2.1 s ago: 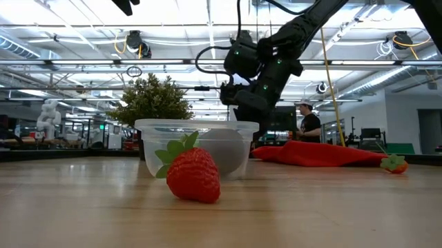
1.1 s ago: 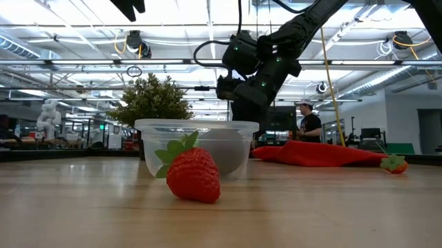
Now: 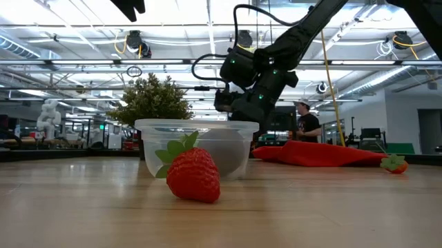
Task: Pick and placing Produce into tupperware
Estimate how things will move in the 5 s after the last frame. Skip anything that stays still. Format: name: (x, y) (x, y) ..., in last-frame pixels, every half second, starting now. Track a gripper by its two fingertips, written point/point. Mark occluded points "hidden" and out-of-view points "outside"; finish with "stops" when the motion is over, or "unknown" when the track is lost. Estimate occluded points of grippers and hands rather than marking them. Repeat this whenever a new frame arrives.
small pink fruit: hidden hidden hidden hidden (222, 117) (221, 110) (219, 126) (218, 127) hidden hidden hidden
robot's left gripper: (135, 22)/(143, 14) (136, 22)/(143, 14) (138, 21)/(145, 13) (139, 21)/(146, 13) (140, 20)/(147, 12) (141, 20)/(148, 12) (144, 19)/(151, 10) (145, 18)/(152, 9) (145, 18)/(152, 9) (146, 18)/(153, 9) (137, 34)/(142, 26)
robot's right gripper: (228, 155)/(230, 157) (227, 154)/(229, 156) (228, 154)/(230, 156) (225, 142)/(227, 143) (221, 115)/(222, 119) (223, 101)/(221, 108) (219, 126)/(219, 131) (216, 125)/(215, 130) (214, 122)/(212, 129) (224, 55)/(219, 71) (375, 91)/(370, 102)

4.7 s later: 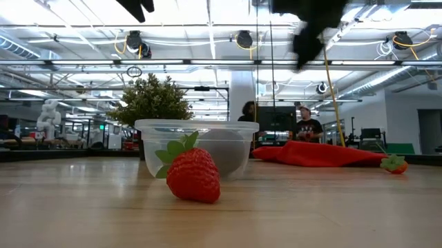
orange-red strawberry: (394, 164) (394, 164) (394, 164) (391, 164) (388, 165) (386, 165) (386, 165) (386, 165) (371, 165) (350, 165) (338, 165)
robot's left gripper: (144, 21)/(152, 11) (141, 36)/(147, 26) (144, 36)/(150, 26) (145, 35)/(151, 26) (145, 35)/(151, 26) (146, 35)/(151, 26) (146, 35)/(152, 25) stops
robot's right gripper: (292, 47)/(284, 67) (391, 133)/(388, 139) (397, 158)/(397, 166) (370, 146)/(371, 159) (382, 152)/(382, 163) (376, 153)/(376, 161) (385, 171)/(385, 176) (388, 172)/(388, 176) (366, 148)/(367, 155) (311, 91)/(311, 103) (337, 118)/(336, 127)

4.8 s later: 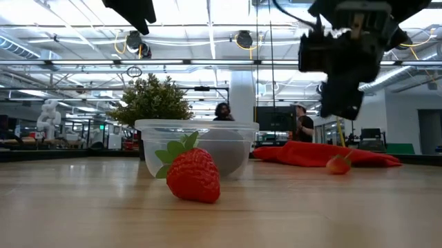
orange-red strawberry: (338, 165) (338, 165) (338, 165) (338, 165) (338, 165) (338, 165) (338, 165) (325, 150) (290, 129) (254, 136) (218, 142)
robot's left gripper: (148, 34)/(154, 24) (149, 34)/(155, 23) (150, 33)/(155, 23) (150, 33)/(156, 23) (150, 33)/(156, 23) (150, 33)/(156, 23) (150, 33)/(156, 23) (150, 33)/(156, 23) (151, 33)/(155, 24) (156, 39)/(161, 34) (156, 41)/(161, 37)
robot's right gripper: (318, 97)/(317, 108) (336, 131)/(337, 141) (333, 151)/(334, 164) (336, 156)/(338, 168) (351, 175)/(353, 181) (362, 181)/(363, 185) (359, 181)/(360, 183) (336, 161)/(337, 165) (278, 100)/(279, 106) (236, 103)/(237, 111) (213, 124)/(214, 131)

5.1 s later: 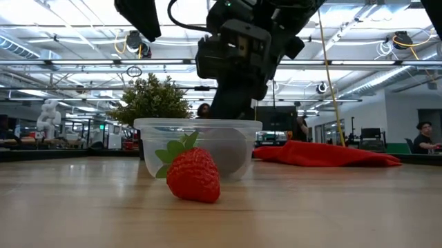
red strawberry: (190, 171) (190, 171) (190, 171) (190, 171) (190, 171) (190, 171) (190, 171) (190, 171) (184, 163) (179, 129) (186, 47)
orange-red strawberry: (211, 143) hidden hidden hidden hidden hidden hidden hidden hidden hidden (181, 156)
robot's left gripper: (155, 41)/(160, 37) (154, 41)/(159, 38) (151, 42)/(157, 39) (163, 27)/outside (183, 85)/(197, 31) (184, 145)/(205, 125) (188, 159)/(213, 144) (178, 192)/(205, 184) (186, 190)/(201, 186) (185, 150)/(199, 135) (192, 64)/(201, 50)
robot's right gripper: (212, 123)/(213, 130) (213, 121)/(213, 132) (215, 92)/(215, 105) (305, 78)/(304, 83) (301, 48)/(300, 55) (298, 41)/(297, 49) (291, 36)/(290, 44) (289, 35)/(288, 43) (289, 35)/(287, 43) (288, 35)/(287, 43) (285, 33)/(285, 41)

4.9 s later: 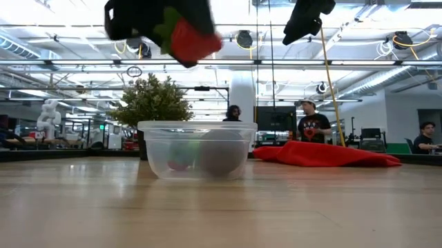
red strawberry: (189, 37) (178, 90) (173, 116) (175, 141) (183, 154) (183, 156) stops
robot's left gripper: (198, 59)/(209, 38) (181, 98)/(188, 95) (176, 124)/(182, 123) (181, 141)/(187, 142) (182, 149)/(189, 150) (182, 147)/(194, 150) (189, 93)/(203, 85) (108, 46)/(115, 37) (104, 41)/(111, 33) (111, 38)/(119, 31) (117, 36)/(123, 30)
robot's right gripper: (285, 33)/(285, 41) (286, 33)/(285, 41) (286, 33)/(285, 42) (287, 32)/(286, 41) (286, 32)/(286, 41) (286, 32)/(286, 41) (286, 32)/(285, 41) (280, 34)/(282, 44) outside outside outside

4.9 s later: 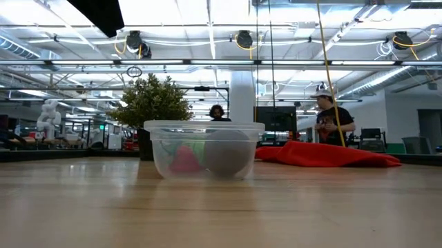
robot's left gripper: (113, 37)/(119, 31) (119, 39)/(124, 41) (113, 38)/(116, 40) (112, 35)/(114, 37) (112, 35)/(115, 36) (115, 33)/(118, 35) (102, 49)/(104, 55) (101, 54)/(104, 61) (102, 54)/(105, 61) (102, 54)/(105, 61) (98, 50)/(99, 59)

